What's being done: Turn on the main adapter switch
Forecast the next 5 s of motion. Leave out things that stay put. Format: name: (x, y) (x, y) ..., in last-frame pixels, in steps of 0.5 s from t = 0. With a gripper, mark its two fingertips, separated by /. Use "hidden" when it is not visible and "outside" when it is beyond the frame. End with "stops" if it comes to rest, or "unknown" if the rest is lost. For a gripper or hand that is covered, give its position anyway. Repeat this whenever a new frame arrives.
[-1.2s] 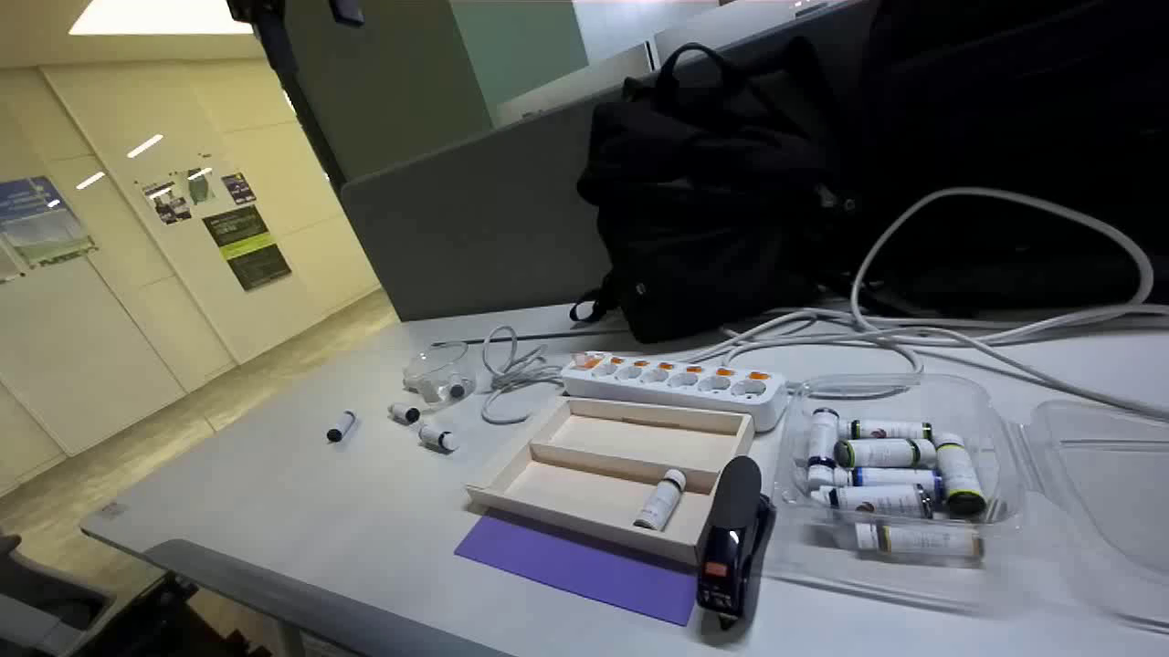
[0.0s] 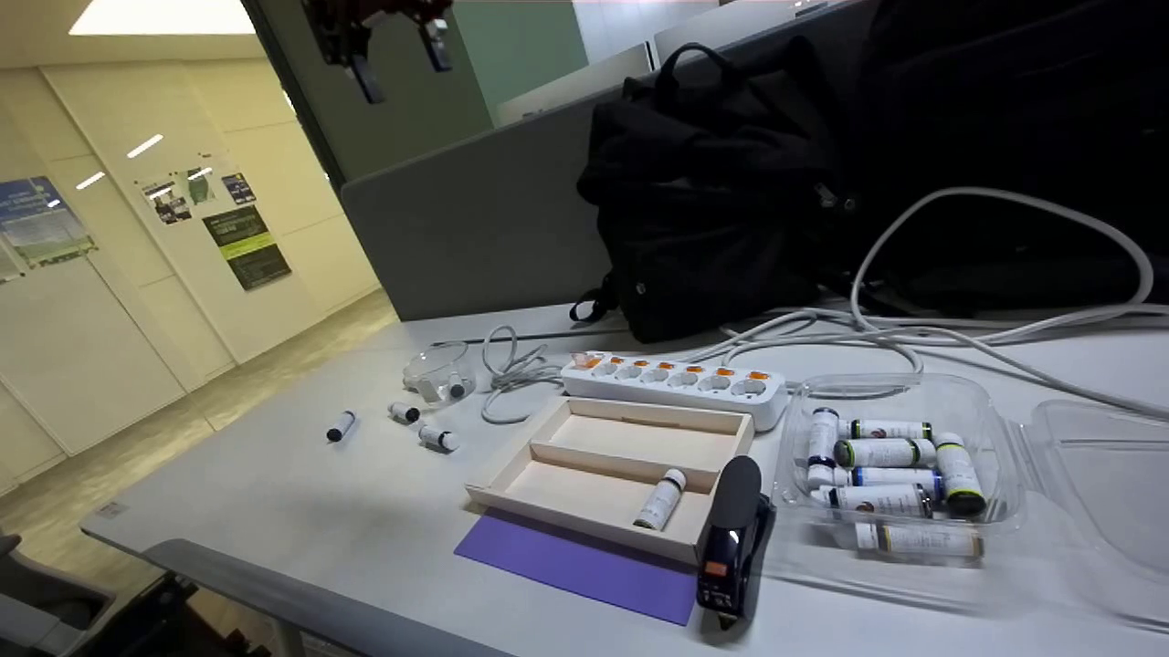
gripper: (445, 70)/(383, 100) (519, 188)/(472, 202) (543, 258)/(527, 262) (537, 277)/(537, 278) (538, 277)/(537, 277) (574, 287)/(574, 287) (593, 322)/(593, 322) (595, 350)/(595, 350) (592, 362)/(592, 362) (598, 358)/(598, 358) (604, 355)/(603, 355)

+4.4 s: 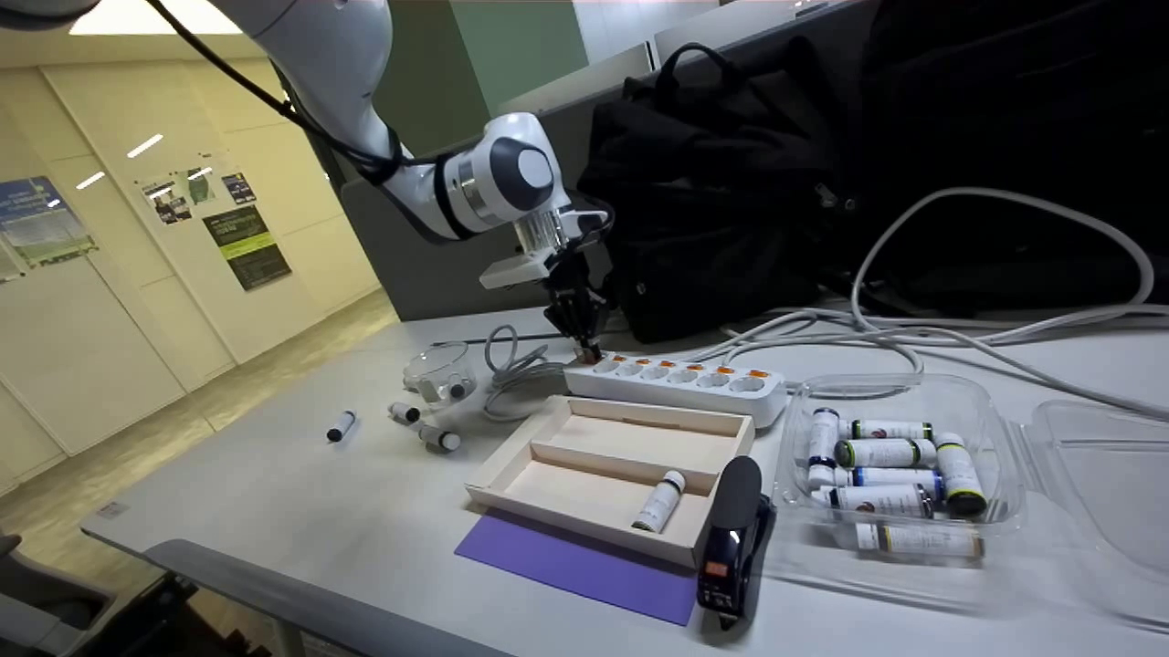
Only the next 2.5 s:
gripper: (596, 360)/(596, 360) (604, 355)/(603, 355) (604, 360)/(604, 359) (604, 364)/(604, 364) (595, 297)/(592, 296) unknown

